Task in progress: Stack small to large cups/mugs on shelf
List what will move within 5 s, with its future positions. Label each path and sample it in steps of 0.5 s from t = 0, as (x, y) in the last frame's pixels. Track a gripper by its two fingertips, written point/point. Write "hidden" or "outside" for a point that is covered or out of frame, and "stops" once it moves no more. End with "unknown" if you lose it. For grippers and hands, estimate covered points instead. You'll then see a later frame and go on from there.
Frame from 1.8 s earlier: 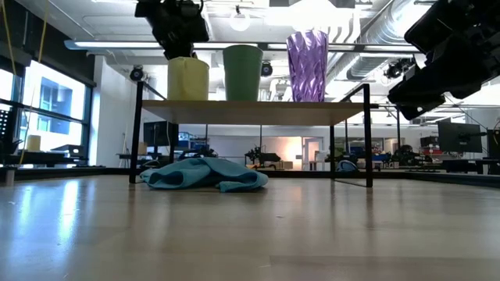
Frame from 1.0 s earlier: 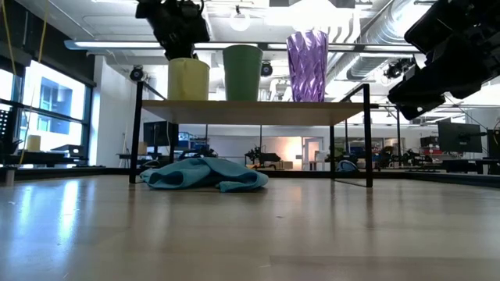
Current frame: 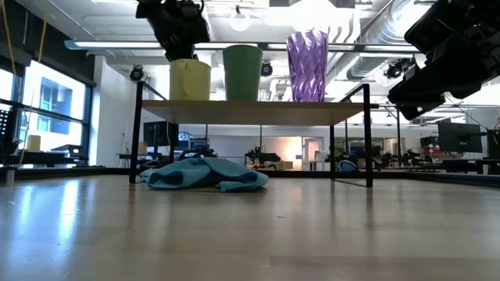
left gripper: (184, 73)/(189, 75) (184, 73)/(189, 75) (184, 73)/(189, 75) (183, 73)/(189, 75) (181, 70)/(193, 76) (180, 63)/(195, 70) outside outside outside outside (137, 0)/(148, 1)
right gripper: (387, 98)/(390, 91) (387, 98)/(390, 91) (387, 98)/(390, 91) (387, 98)/(390, 91) (387, 98)/(390, 91) (387, 98)/(390, 91) (381, 62)/(384, 57) (375, 26)/(378, 23) (378, 0)/(381, 0) (391, 0)/(395, 0) (391, 0)/(394, 0)

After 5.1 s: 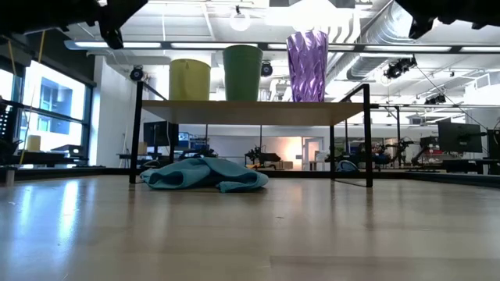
left gripper: (137, 0)/(148, 1) (142, 6)/(149, 20) (127, 1)/(136, 13) (122, 1)/(132, 14) (121, 1)/(130, 11) (120, 0)/(129, 7) (119, 0)/(129, 6) (119, 2)/(130, 11) (119, 3)/(131, 15) (120, 14)/(132, 27) (117, 29)/(129, 42)
right gripper: (390, 0)/(393, 0) (387, 2)/(390, 0) (393, 1)/(396, 0) (410, 0)/(413, 0) (414, 1)/(418, 0) (414, 2)/(418, 0) (414, 3)/(418, 0) (412, 1)/(415, 0) (410, 0)/(413, 0) (405, 20)/(408, 16) (400, 37)/(403, 32)

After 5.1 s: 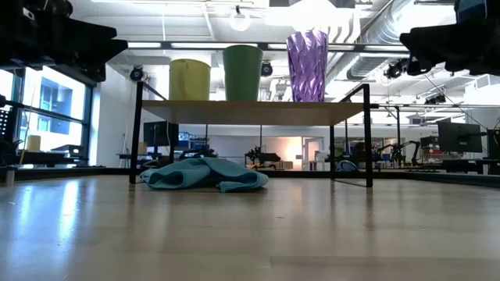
left gripper: (116, 32)/(128, 44) (116, 29)/(127, 41) (116, 39)/(128, 50) (116, 50)/(128, 59) stops

